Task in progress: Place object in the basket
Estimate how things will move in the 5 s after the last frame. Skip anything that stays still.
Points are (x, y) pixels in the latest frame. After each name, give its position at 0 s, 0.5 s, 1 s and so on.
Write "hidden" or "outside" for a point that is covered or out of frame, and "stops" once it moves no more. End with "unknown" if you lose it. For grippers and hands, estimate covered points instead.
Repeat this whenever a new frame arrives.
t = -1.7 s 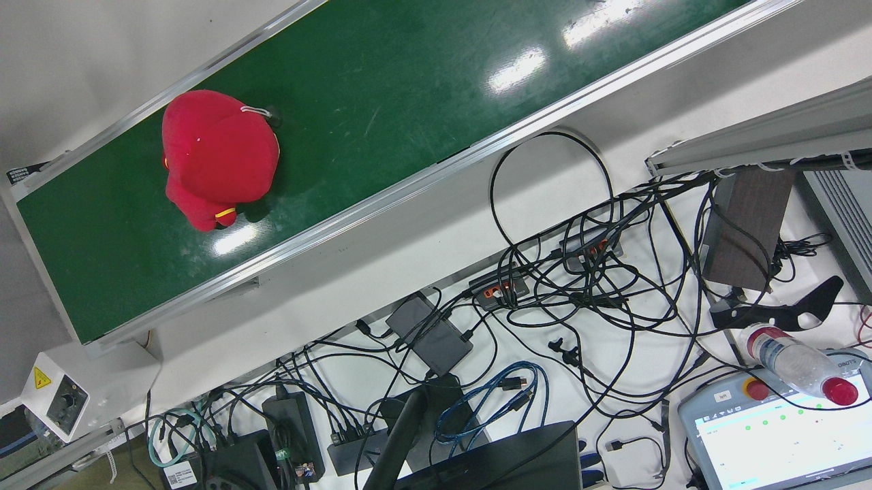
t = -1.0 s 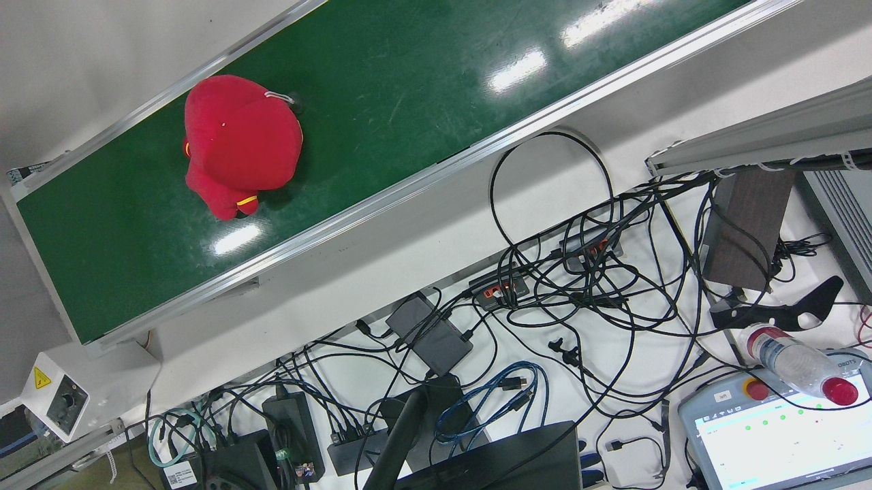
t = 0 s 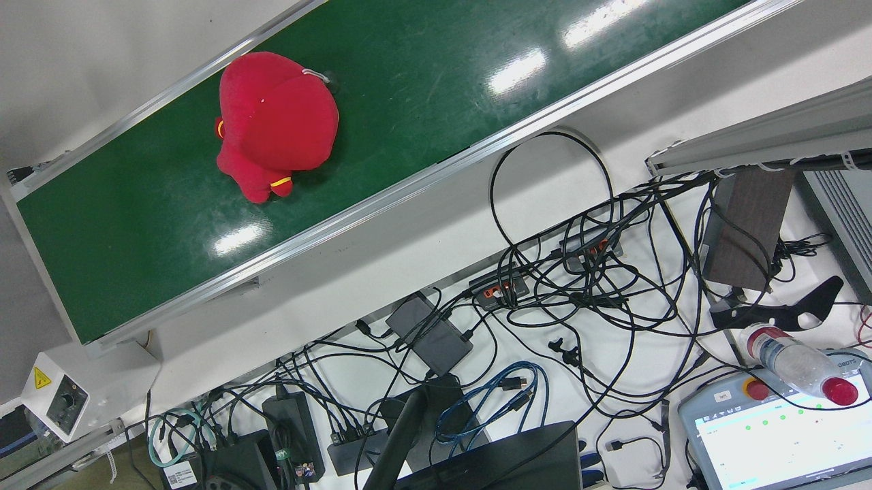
red plush toy: (277, 122) (295, 111) (313, 100) (333, 89) (353, 78) (373, 67) (392, 56) (413, 45) (433, 33) (454, 21) (476, 12)

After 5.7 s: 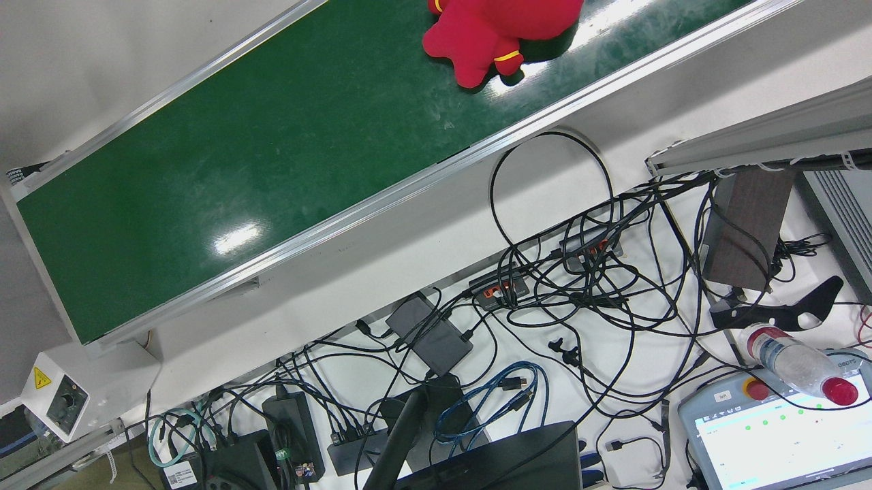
red plush toy: (507, 0) (527, 0) (546, 0) (560, 0) (574, 0) (588, 0) (602, 0) hidden hidden hidden hidden

